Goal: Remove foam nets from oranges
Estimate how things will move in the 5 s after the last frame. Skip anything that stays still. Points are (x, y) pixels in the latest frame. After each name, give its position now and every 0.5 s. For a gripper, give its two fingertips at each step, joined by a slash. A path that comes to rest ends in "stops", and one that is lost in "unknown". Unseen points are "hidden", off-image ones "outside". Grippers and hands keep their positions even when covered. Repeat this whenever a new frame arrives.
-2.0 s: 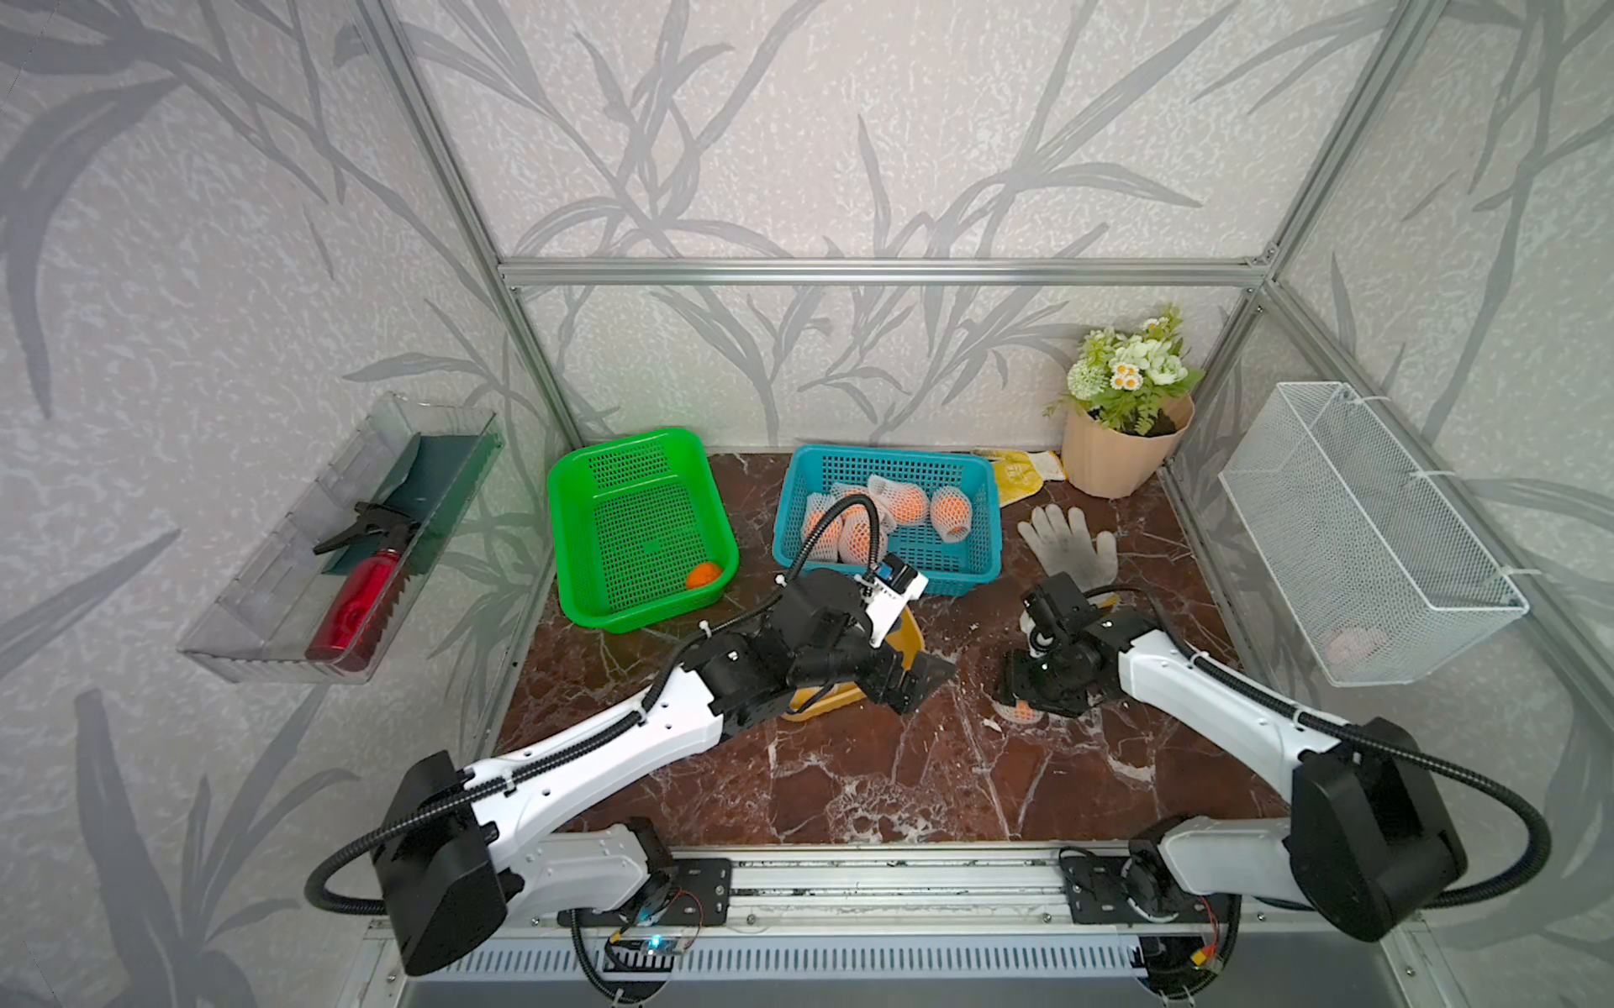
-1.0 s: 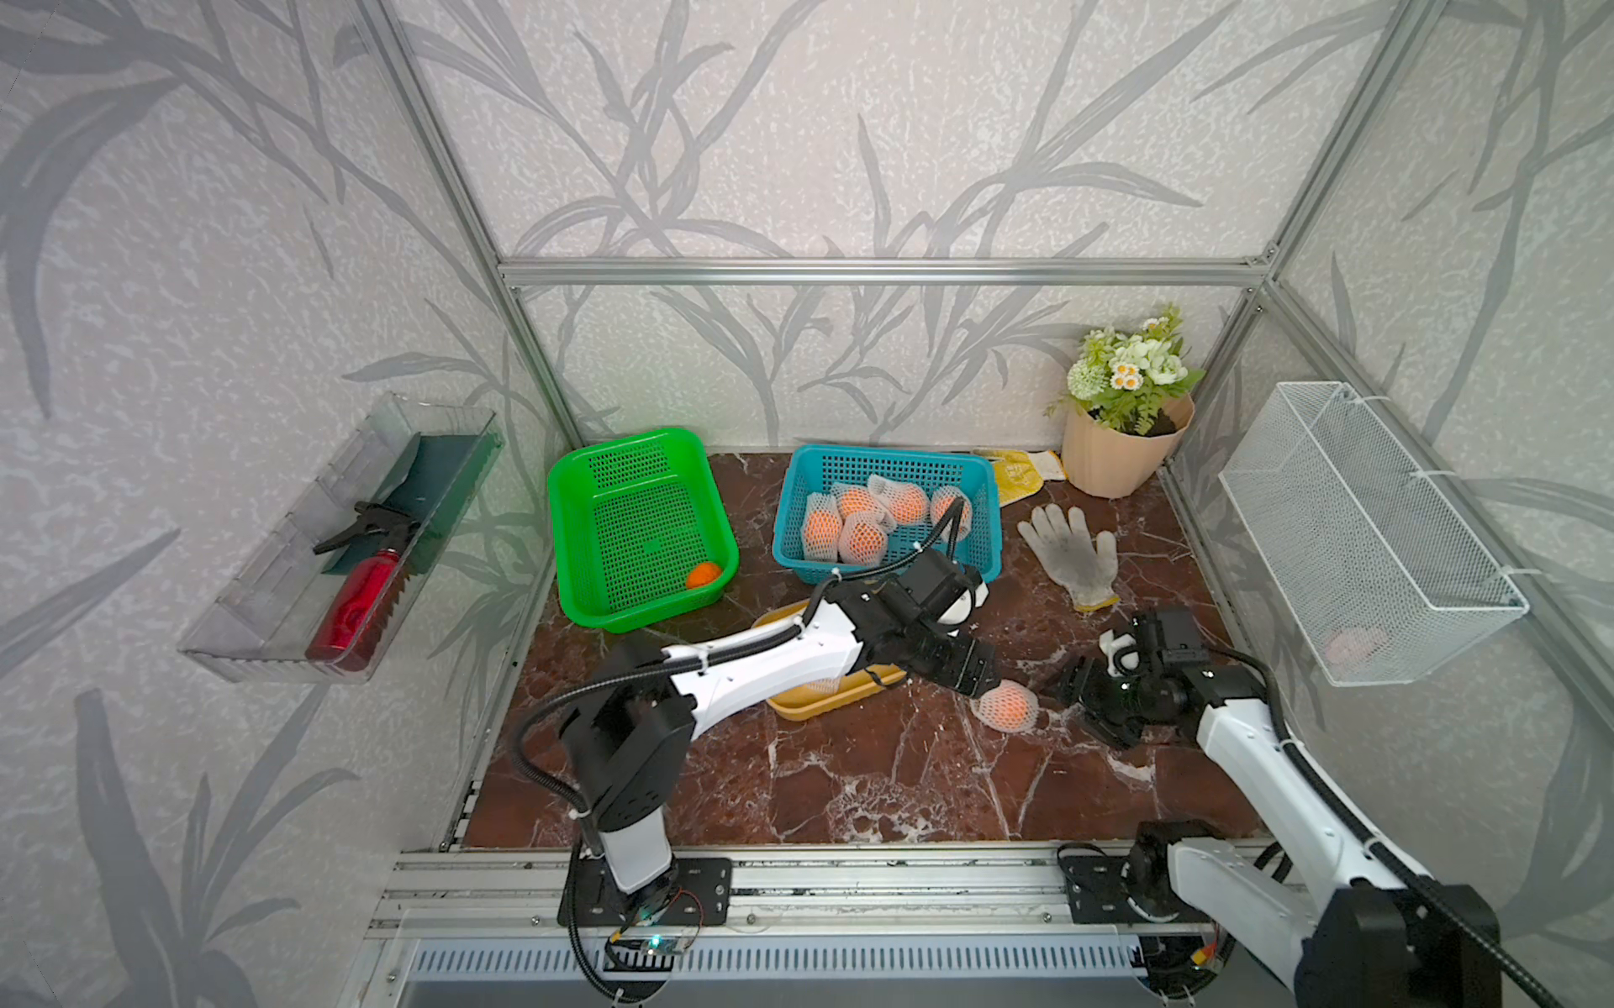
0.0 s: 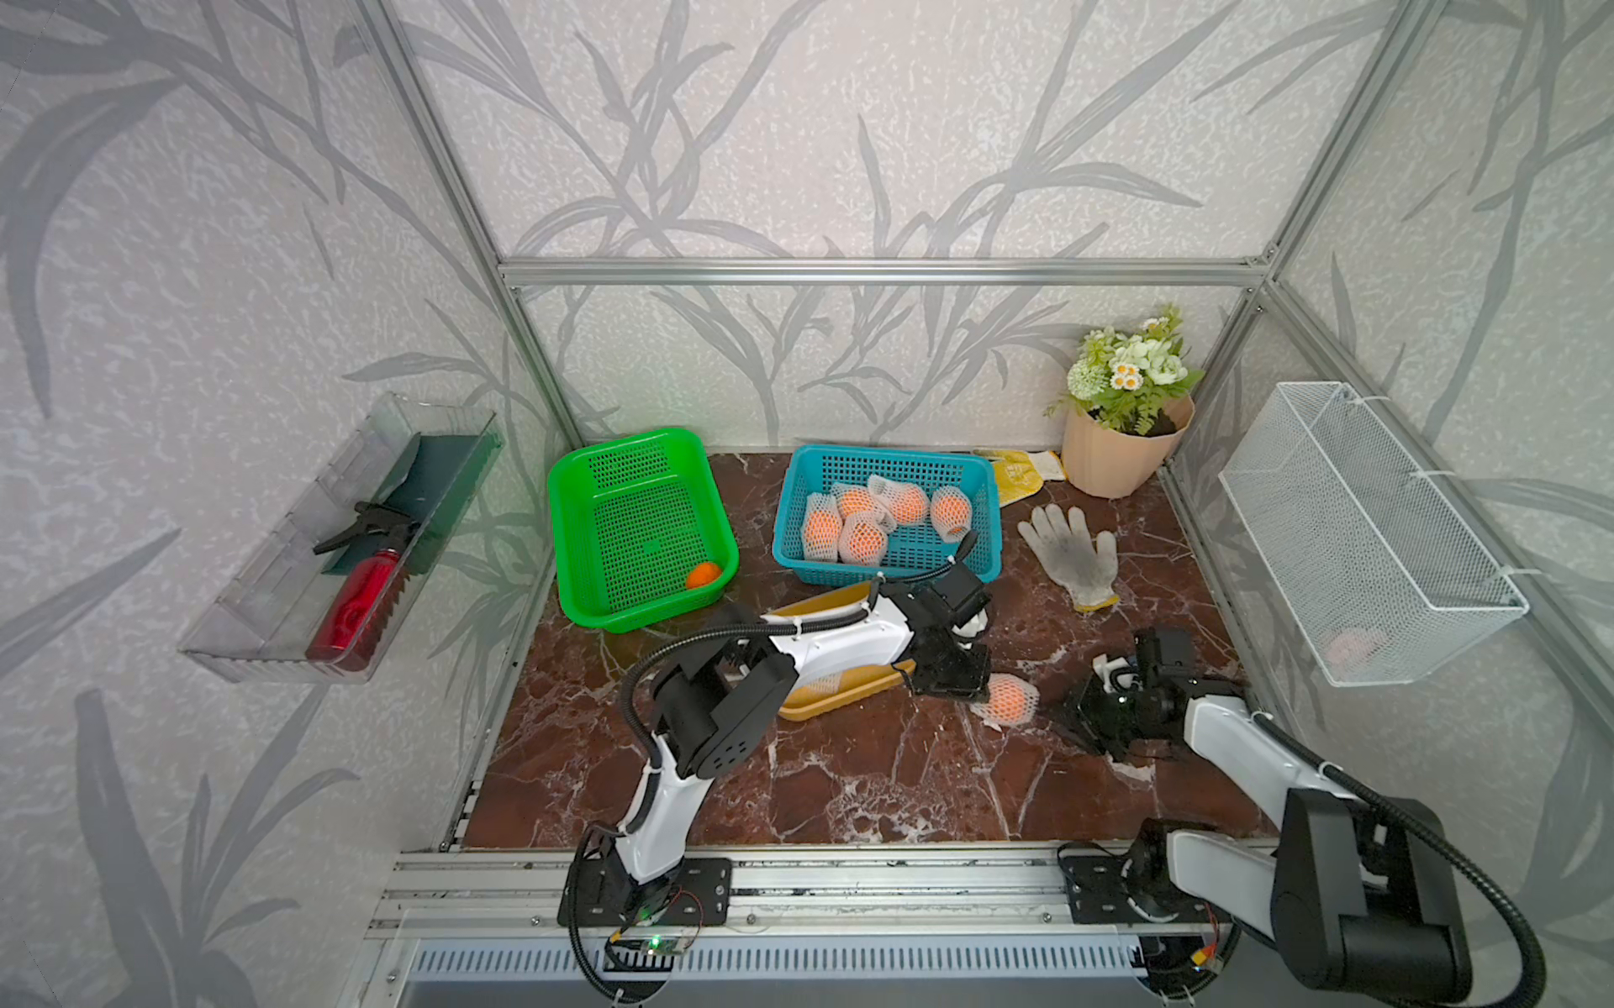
orange: (1009, 701) (1008, 695) (1006, 689) (1006, 688) (1002, 686) (995, 687) (990, 700) (993, 688) (998, 668) (1003, 649) (1004, 645)
white foam net: (1006, 701) (1005, 695) (1004, 689) (1004, 688) (1000, 686) (993, 687) (981, 698) (982, 683) (988, 661) (993, 639) (988, 634)
robot's left gripper: (974, 698)/(986, 698) (969, 703)/(977, 704) (966, 704)/(975, 705) (966, 705)/(974, 706) (967, 699)/(975, 700) (962, 696)/(970, 697) (959, 694)/(968, 695) (963, 694)/(971, 695) (952, 636)/(980, 632) (956, 634)/(992, 618) (966, 626)/(987, 613)
robot's right gripper: (1040, 712)/(1052, 727) (1029, 689)/(1036, 702) (1037, 676)/(1043, 686) (1029, 669)/(1034, 679) (1015, 668)/(1020, 677) (999, 671)/(1011, 690) (980, 689)/(998, 715) (977, 697)/(991, 718) (998, 671)/(1011, 692) (993, 632)/(996, 654) (993, 624)/(993, 647)

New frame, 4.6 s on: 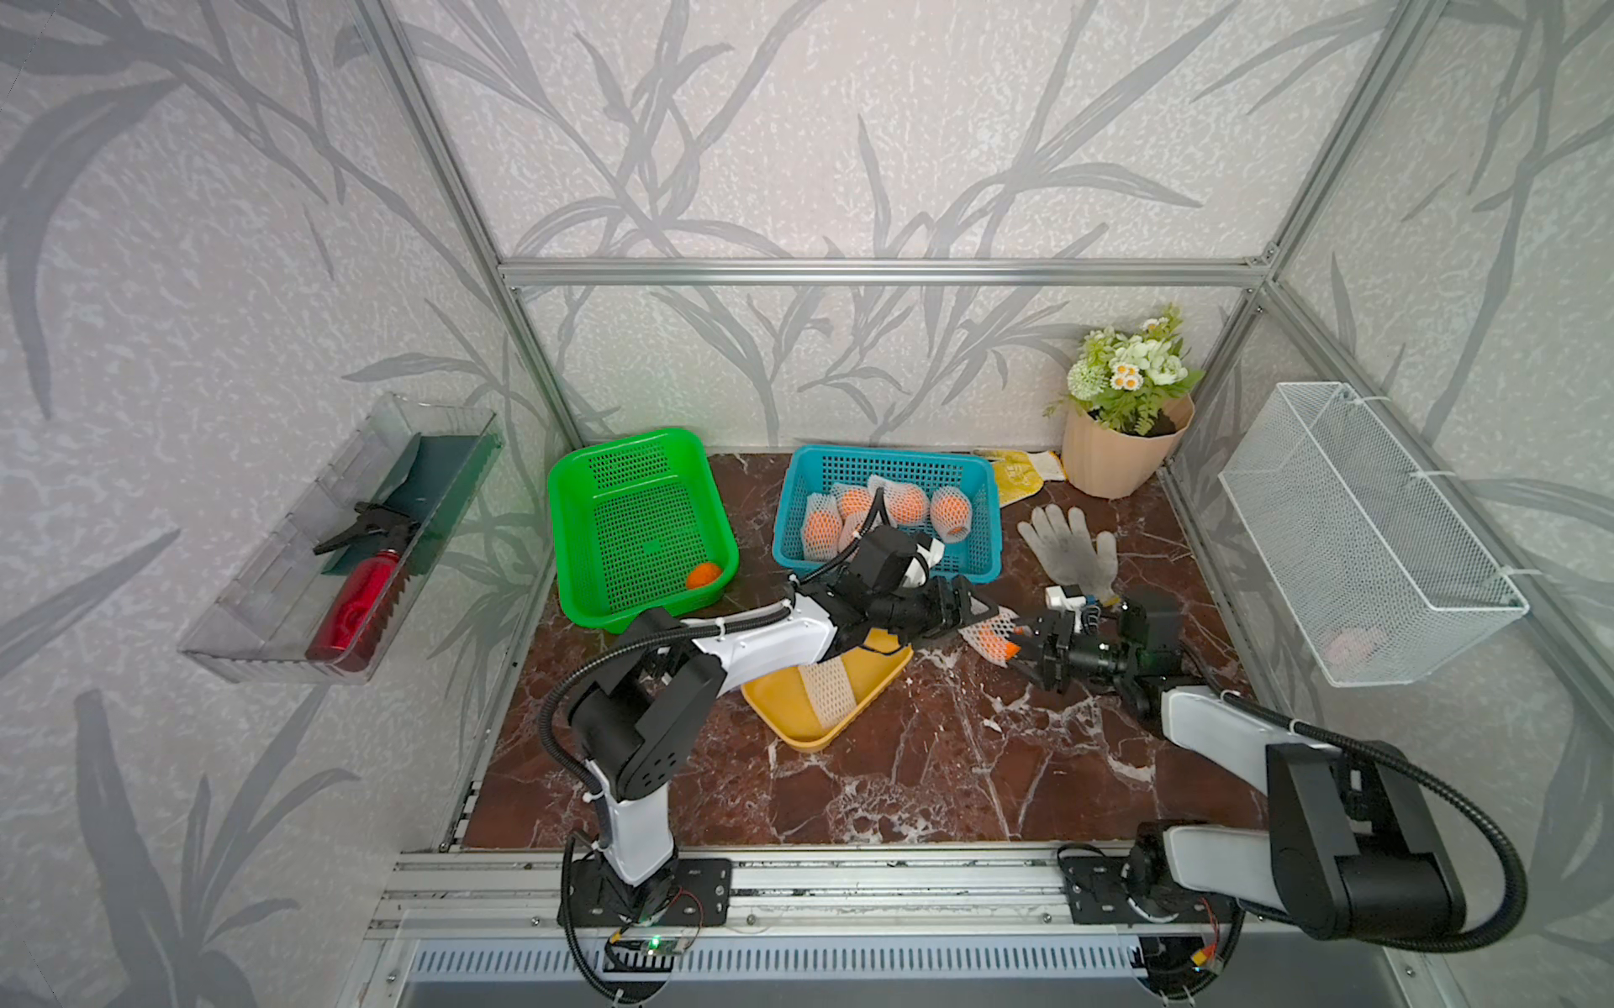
orange: (1004, 645) (1005, 645) (1006, 645) (1007, 651) (1008, 663) (1004, 663) (1000, 665) (996, 666) (992, 668) (984, 665) (973, 660)
white foam net: (994, 635) (986, 633) (977, 631) (948, 623) (894, 616) (847, 645) (854, 658) hidden hidden hidden hidden
robot's left gripper: (961, 628)/(996, 610) (970, 623)/(985, 614) (964, 615)/(965, 614) (933, 618)/(934, 618) (862, 588)/(863, 588) (834, 629)/(835, 628) (816, 649)/(849, 644) (842, 584)/(885, 591) (939, 618)/(971, 665) (957, 641)/(984, 692) (971, 647)/(987, 680)
robot's right gripper: (993, 627)/(994, 649) (993, 625)/(993, 647) (994, 633)/(995, 655) (998, 645)/(1005, 669) (998, 655)/(1006, 678) (992, 655)/(1001, 677) (986, 657)/(997, 678) (982, 658)/(994, 678) (976, 660)/(988, 681) (970, 661)/(980, 682) (959, 655)/(967, 676)

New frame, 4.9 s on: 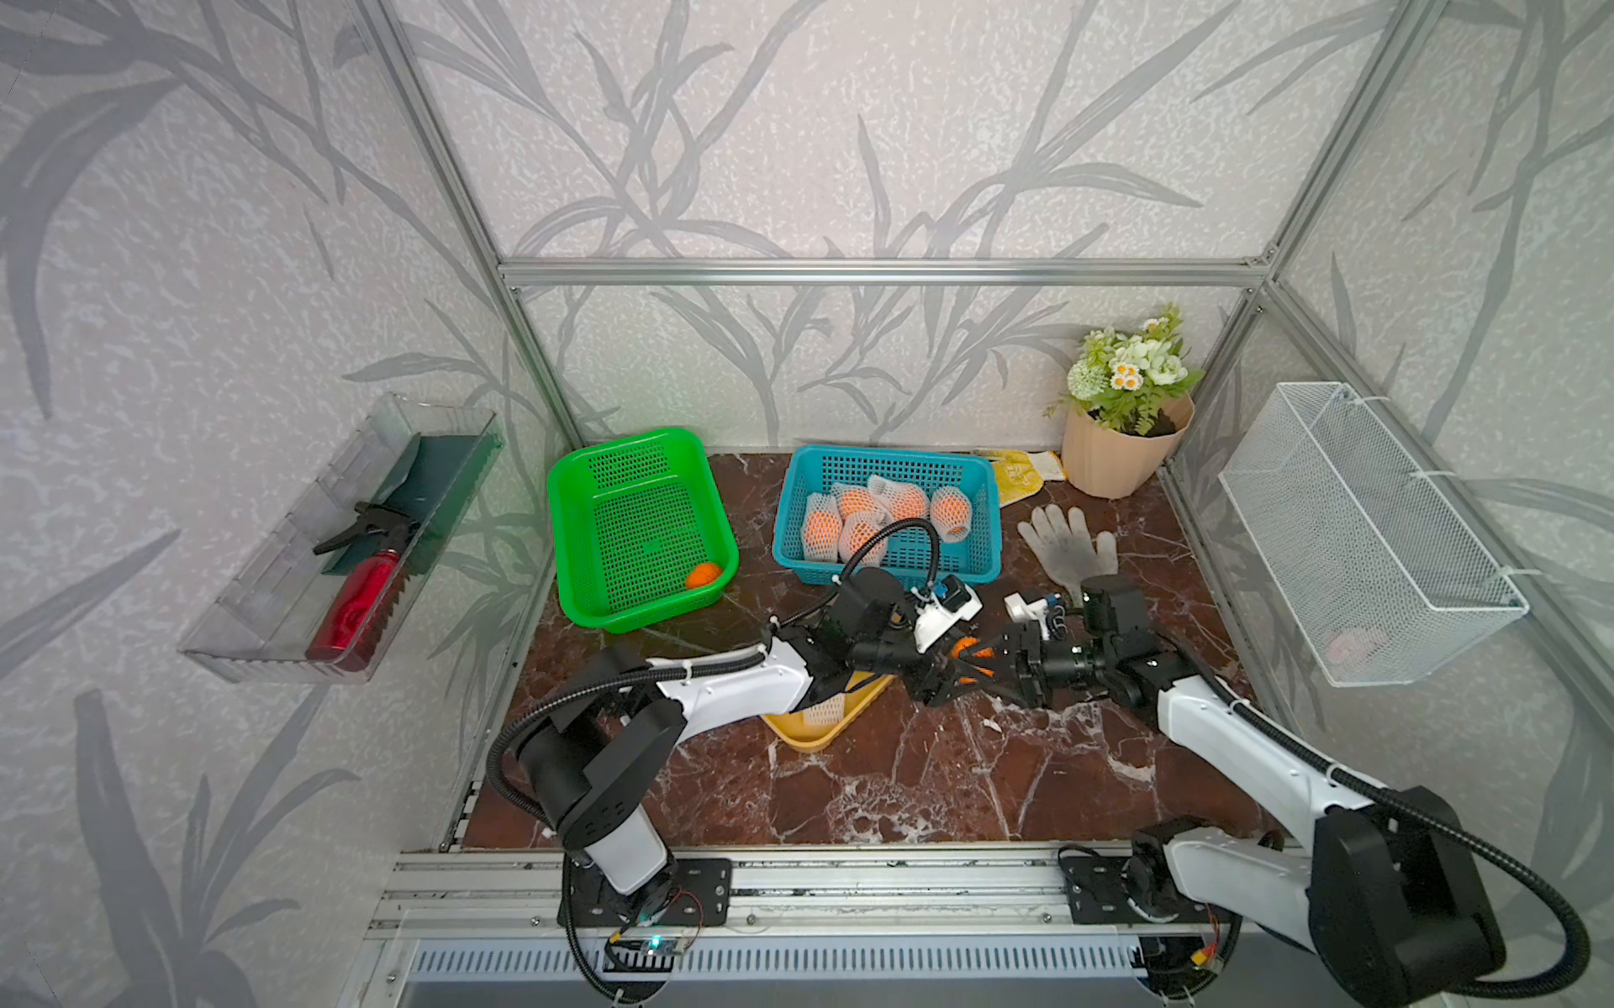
orange: (973, 660) (962, 651) (907, 617) (745, 578) (673, 568) (662, 575) (651, 570) hidden (653, 575) stops
robot's left gripper: (970, 645)/(988, 682) (970, 647)/(984, 674) (903, 604)/(922, 623) (721, 521)/(753, 525) (637, 586)/(668, 586) (643, 589)/(691, 587) (680, 513)/(737, 506) (784, 561)/(843, 577) (763, 580)/(824, 601) (758, 587)/(820, 610) (747, 594)/(810, 616)
robot's right gripper: (960, 656)/(968, 677) (955, 646)/(966, 678) (963, 616)/(985, 652) (968, 628)/(998, 664) (966, 621)/(997, 656) (958, 590)/(997, 622) (944, 549)/(996, 564) (915, 514)/(971, 507) (920, 520)/(968, 498) (928, 517)/(973, 493) (939, 519)/(979, 501)

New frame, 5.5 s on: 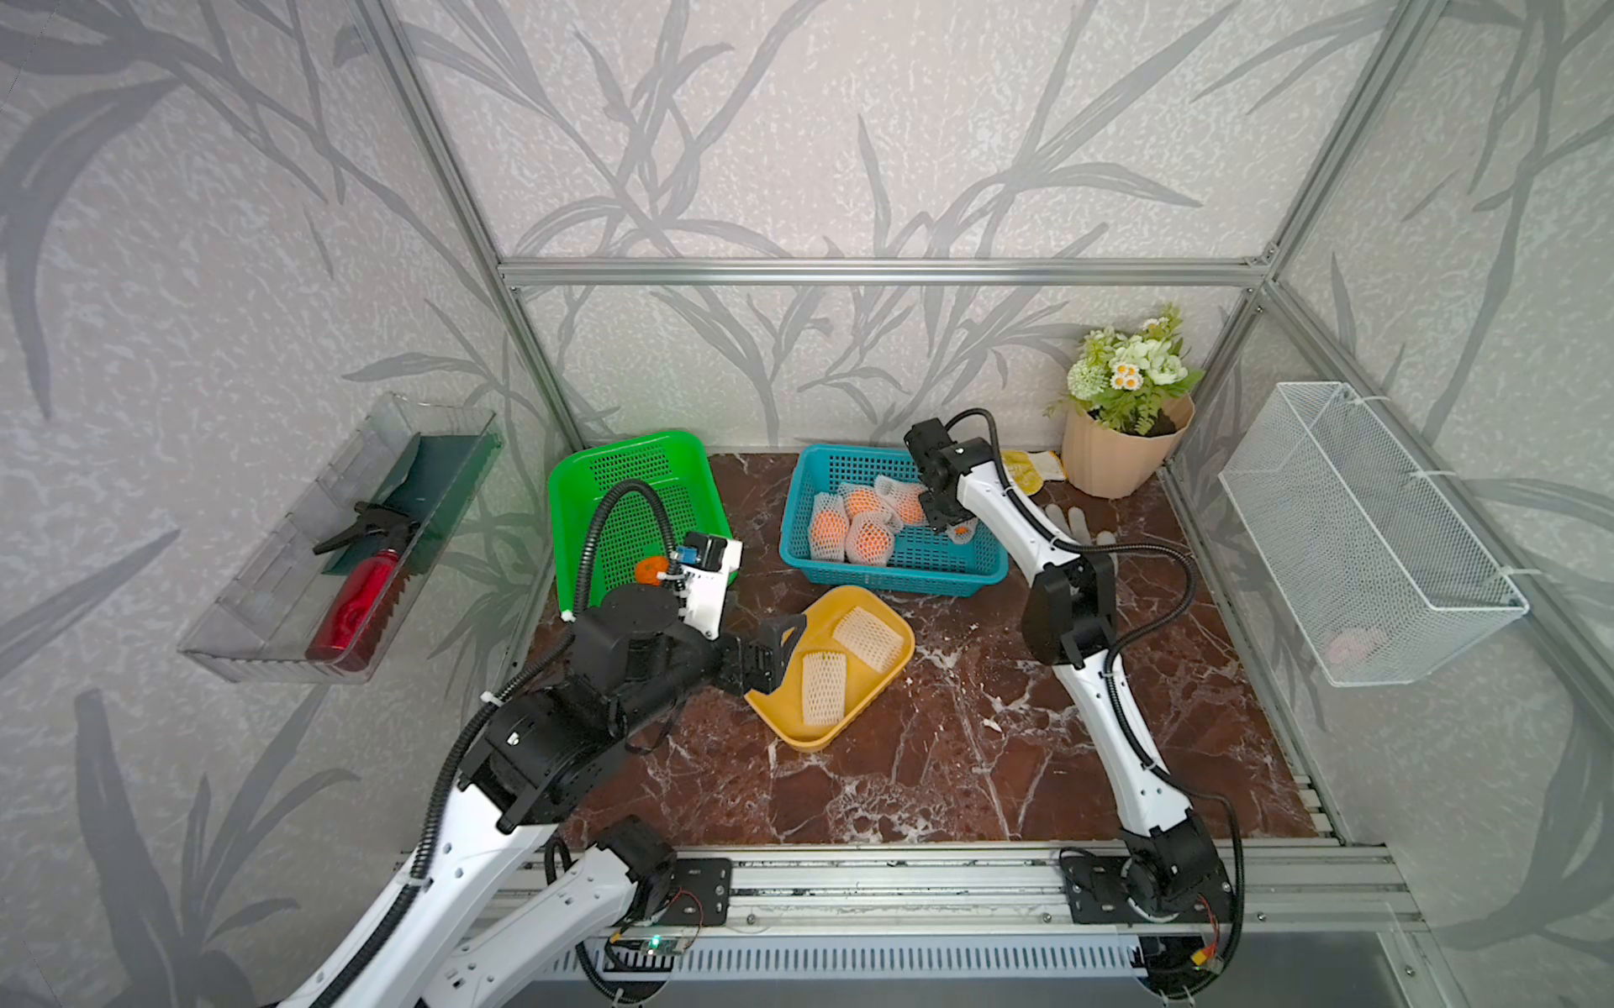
orange: (958, 517) (982, 498) (1033, 631) (1030, 687) (1026, 700) (1040, 707) (1050, 713) (1042, 716) (1031, 724) stops
white foam net: (958, 519) (982, 500) (1031, 634) (1025, 693) (1022, 704) (1037, 710) (1047, 716) (1040, 718) (1031, 724) (1024, 731) (1019, 733)
robot's left gripper: (740, 597)/(804, 619) (748, 584)/(813, 606) (825, 591)/(881, 614) (895, 639)/(948, 668) (918, 666)/(971, 694) (1005, 687)/(1030, 695) (1024, 717)/(1033, 718) (1018, 741)/(1024, 742) (997, 738)/(1003, 739) stops
robot's right gripper: (945, 517)/(973, 505) (969, 493)/(1001, 484) (1034, 627)/(1070, 624) (1016, 695)/(1048, 708) (1015, 685)/(1062, 721) (1057, 675)/(1062, 680) (1044, 666)/(1047, 669) (1057, 678)/(1059, 680) (1049, 707)/(1051, 710) (1034, 725)/(1050, 745) (1012, 719)/(1036, 748)

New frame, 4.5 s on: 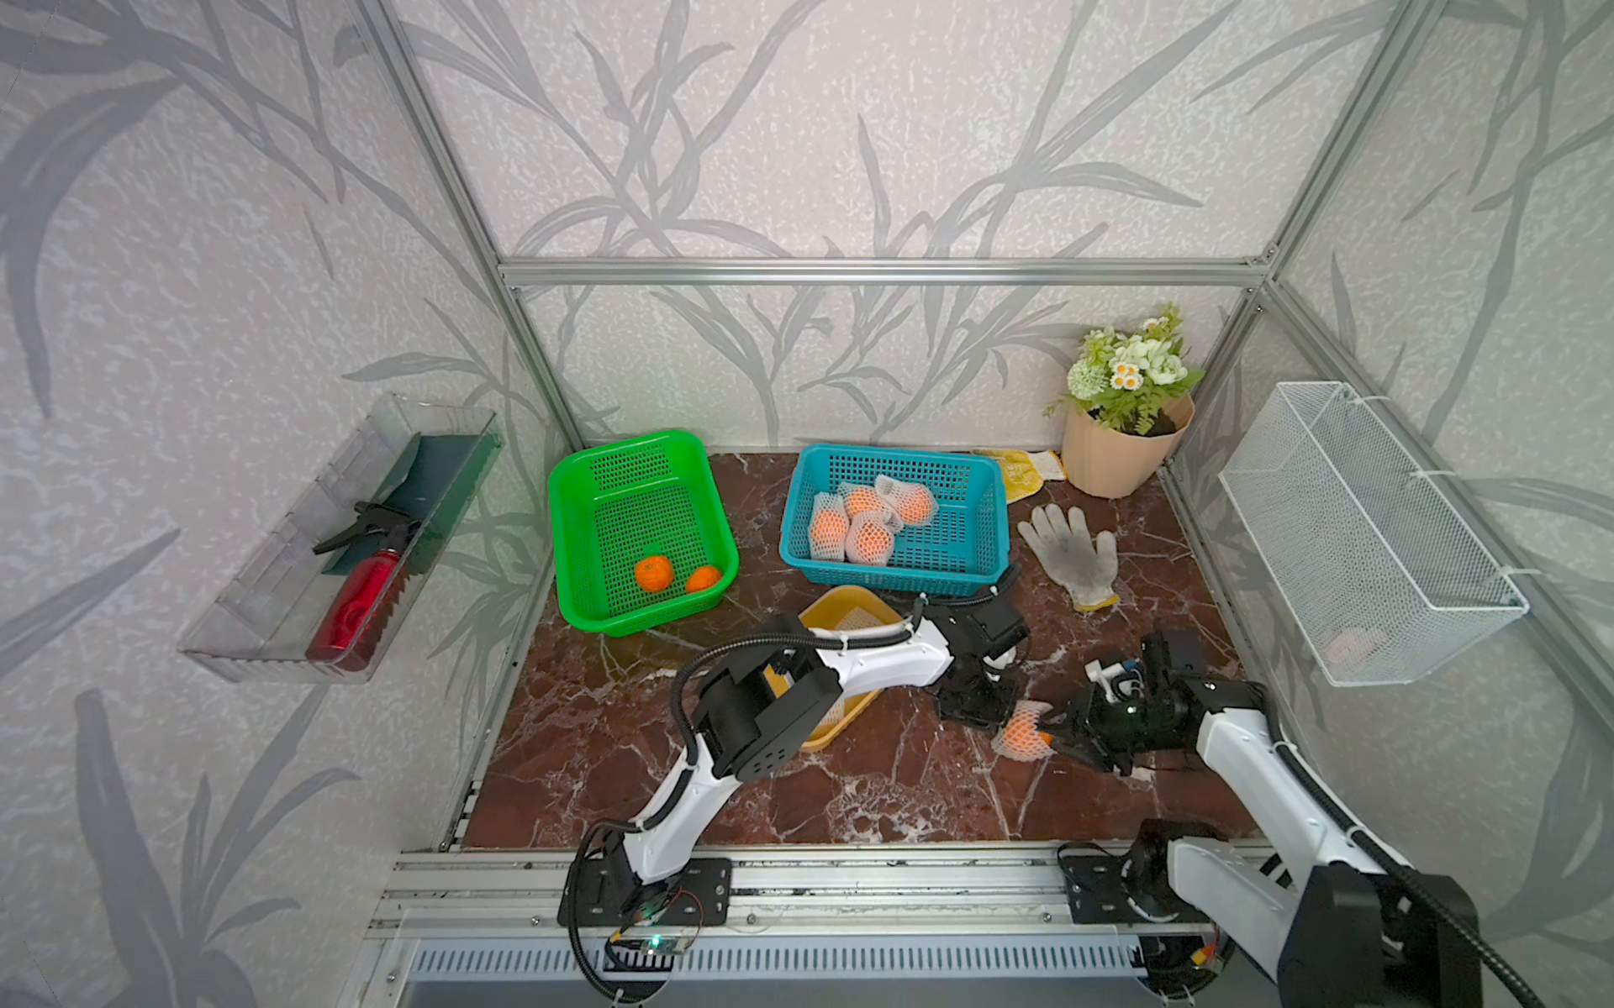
orange: (1029, 731) (1024, 733) (1032, 731) (1032, 702) (1028, 677) (1020, 656) (1014, 641) (1014, 643) (1014, 643) (1016, 643) (1016, 663)
white foam net: (1024, 731) (1019, 733) (1024, 728) (1021, 702) (1016, 676) (1010, 652) (1006, 636) (1006, 637) (1006, 635) (978, 620) (933, 620)
robot's left gripper: (995, 729)/(1001, 731) (994, 729)/(999, 730) (994, 729)/(999, 731) (972, 725)/(982, 727) (966, 661)/(997, 650) (965, 643)/(989, 623) (964, 641)/(982, 616) (981, 616)/(989, 603) (988, 614)/(988, 613) (942, 596)/(942, 595) (907, 589)/(908, 588)
robot's right gripper: (1034, 725)/(1050, 745) (1012, 719)/(1036, 748) (1015, 719)/(1040, 743) (1031, 699)/(1055, 722) (1013, 652)/(1020, 680) (1011, 622)/(1009, 651) (1012, 621)/(1009, 650) (1012, 622)/(1009, 651) (1012, 621)/(1008, 650) (1014, 628)/(1015, 657) (1013, 649)/(1017, 678)

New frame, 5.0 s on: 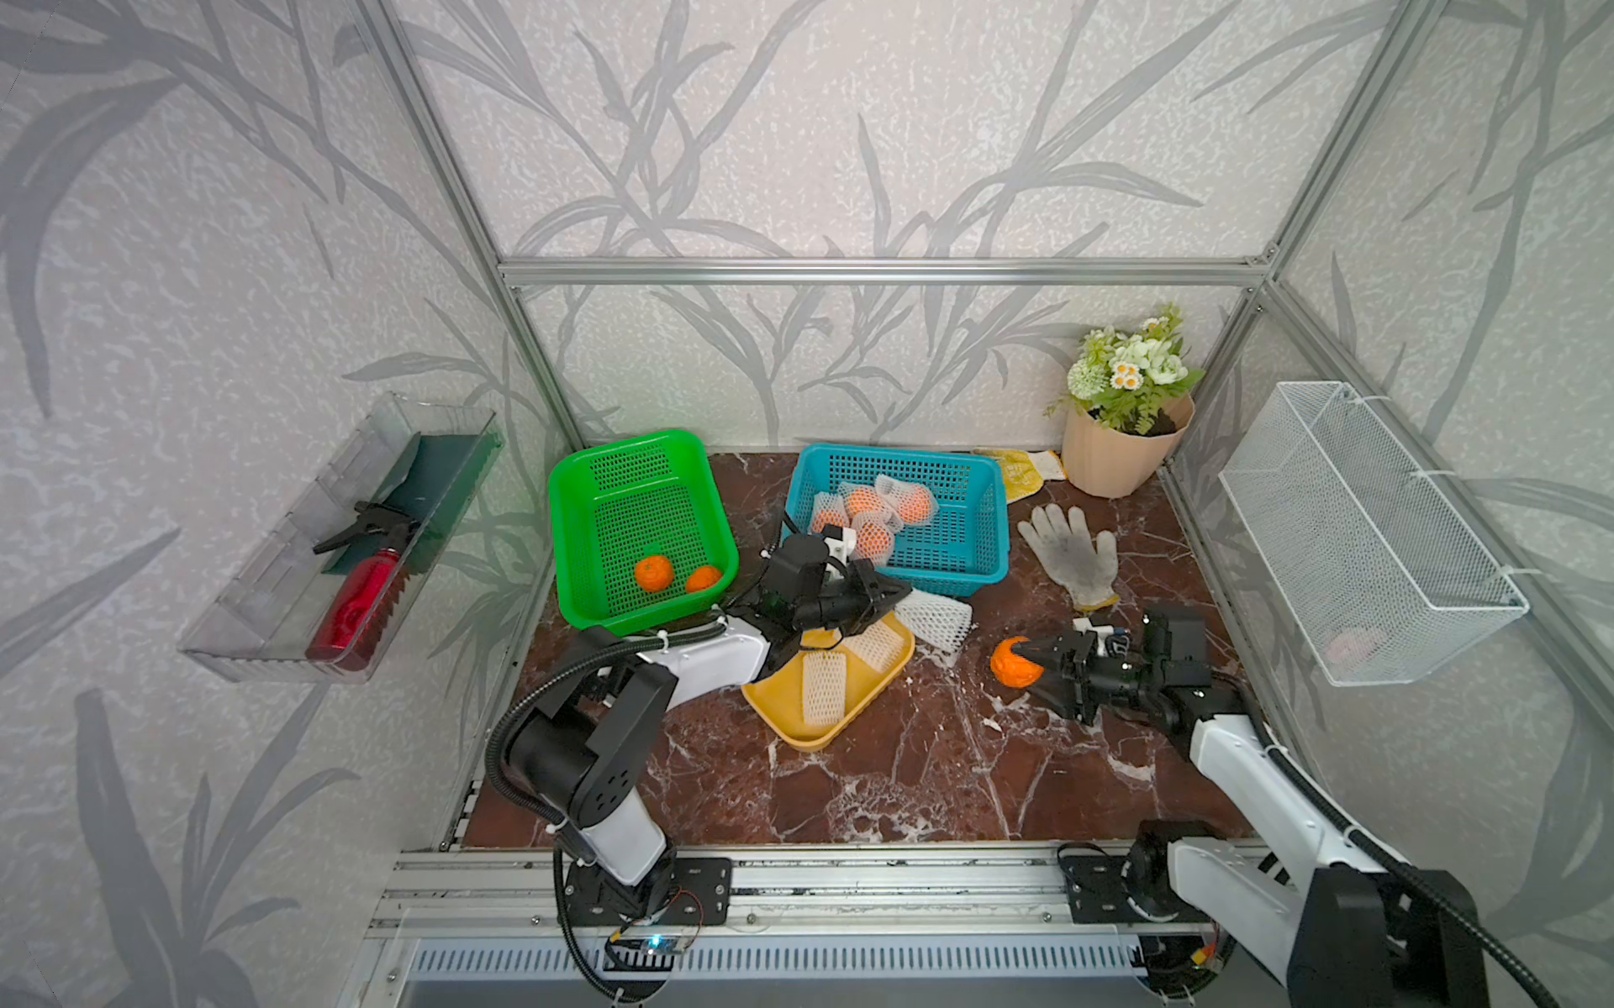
orange: (1016, 663) (1016, 693) (992, 682) (986, 680) (986, 680) (986, 680) (985, 676) (981, 673) (976, 678) stops
white foam net: (933, 620) (895, 633) (822, 675) (798, 695) (790, 701) (791, 703) stops
robot's left gripper: (907, 589)/(908, 588) (878, 594)/(879, 594) (805, 632)/(807, 631) (771, 664)/(804, 657) (744, 613)/(805, 608) (825, 608)/(881, 638) (832, 627)/(882, 671) (894, 643)/(929, 701) (940, 653)/(963, 714) (959, 652)/(978, 712) (966, 669)/(976, 700)
robot's right gripper: (1013, 649)/(1017, 678) (1016, 676)/(1038, 716) (1022, 655)/(1059, 702) (1024, 656)/(1066, 698) (995, 672)/(1047, 702) (969, 679)/(1022, 690) (964, 673)/(1001, 681) (957, 653)/(986, 662) (955, 667)/(979, 681) (949, 670)/(971, 687) (943, 666)/(969, 688)

